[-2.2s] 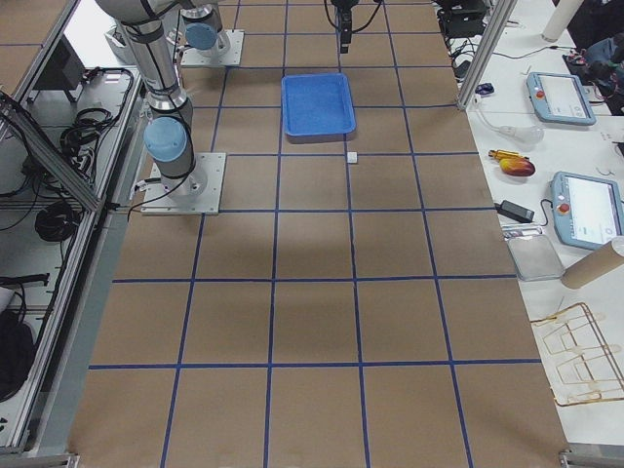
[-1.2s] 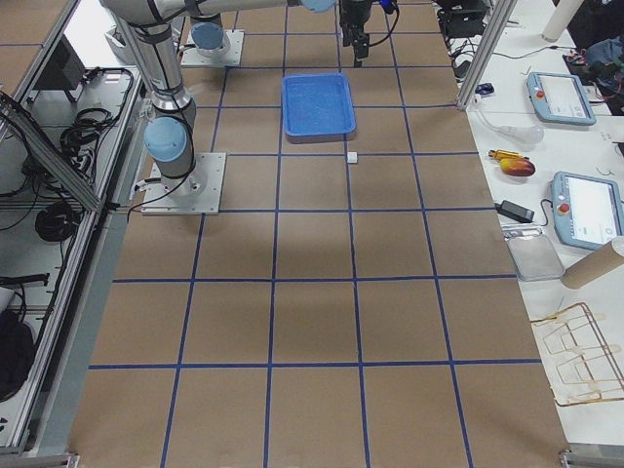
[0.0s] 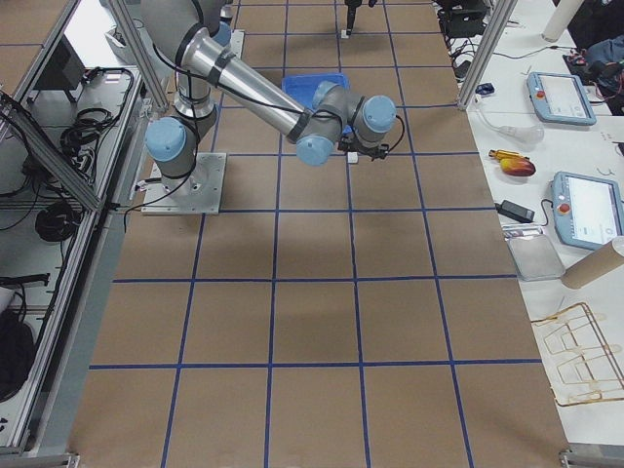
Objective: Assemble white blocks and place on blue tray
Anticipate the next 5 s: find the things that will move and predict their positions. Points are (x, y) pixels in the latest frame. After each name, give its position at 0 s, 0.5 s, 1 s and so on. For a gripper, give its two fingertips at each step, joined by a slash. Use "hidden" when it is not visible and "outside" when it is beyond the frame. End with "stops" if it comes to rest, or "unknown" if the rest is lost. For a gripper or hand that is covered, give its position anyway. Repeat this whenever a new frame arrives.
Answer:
white block: (344, 34) (344, 34) (345, 39) (346, 45) (344, 54) (332, 77) (320, 99) (313, 104) stops
robot's left gripper: (349, 28)/(348, 38) (346, 35)/(345, 40) (346, 35)/(346, 39) (349, 39)/(350, 43) (344, 58)/(345, 62) (330, 85)/(331, 89) (320, 99)/(321, 104) (315, 104)/(315, 110) (313, 101)/(315, 112) (323, 84)/(326, 95) (322, 82)/(323, 86)
robot's right gripper: (347, 153)/(371, 159) (348, 158)/(372, 164) (344, 155)/(366, 159) (343, 161)/(365, 161) (342, 158)/(363, 158) (343, 159)/(365, 161) (340, 159)/(359, 161) (339, 159)/(356, 161) (344, 159)/(353, 160) (344, 149)/(354, 150) (334, 136)/(344, 136)

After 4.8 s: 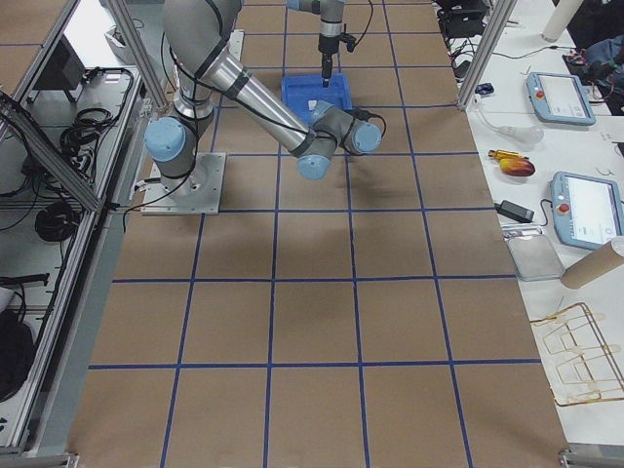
robot's left gripper: (324, 79)/(325, 88) (321, 87)/(322, 88) (318, 94)/(318, 94) (315, 96)/(315, 96) stops
robot's right gripper: (341, 143)/(350, 144) (325, 125)/(334, 125) (310, 115)/(319, 116) (312, 113)/(321, 113) (314, 114)/(323, 114) (315, 113)/(323, 114) (315, 111)/(323, 112) (309, 113)/(317, 113) stops

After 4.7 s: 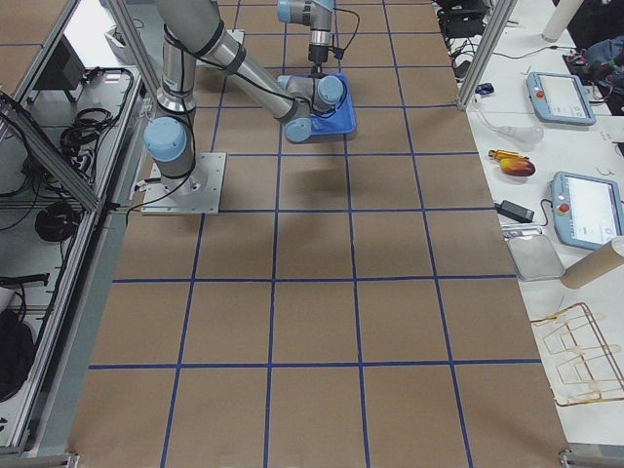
robot's left gripper: (314, 98)/(314, 98) (314, 98)/(314, 98) (314, 100)/(314, 100) (313, 100)/(313, 100) (314, 100)/(314, 100) (314, 100)/(314, 100) (313, 100)/(313, 100) (313, 101)/(313, 101) (313, 102)/(313, 102) (314, 101)/(314, 101) (332, 86)/(332, 86)
robot's right gripper: (308, 113)/(316, 114) (308, 113)/(317, 114) (308, 113)/(317, 113) (309, 113)/(317, 113) (309, 113)/(317, 113) (305, 110)/(322, 111) (309, 104)/(332, 109) (317, 95)/(339, 104) (323, 80)/(342, 94) (331, 65)/(344, 84) (341, 60)/(346, 78)

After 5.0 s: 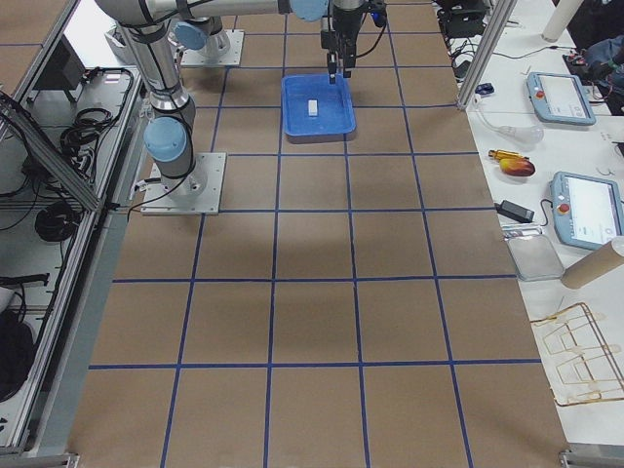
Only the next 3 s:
robot's left gripper: (333, 85)/(333, 85) (341, 61)/(341, 61) (341, 26)/(341, 27) outside/(336, 3) outside outside outside
robot's right gripper: (342, 60)/(347, 77) (361, 48)/(362, 66) (362, 46)/(362, 65) (357, 49)/(357, 67) stops

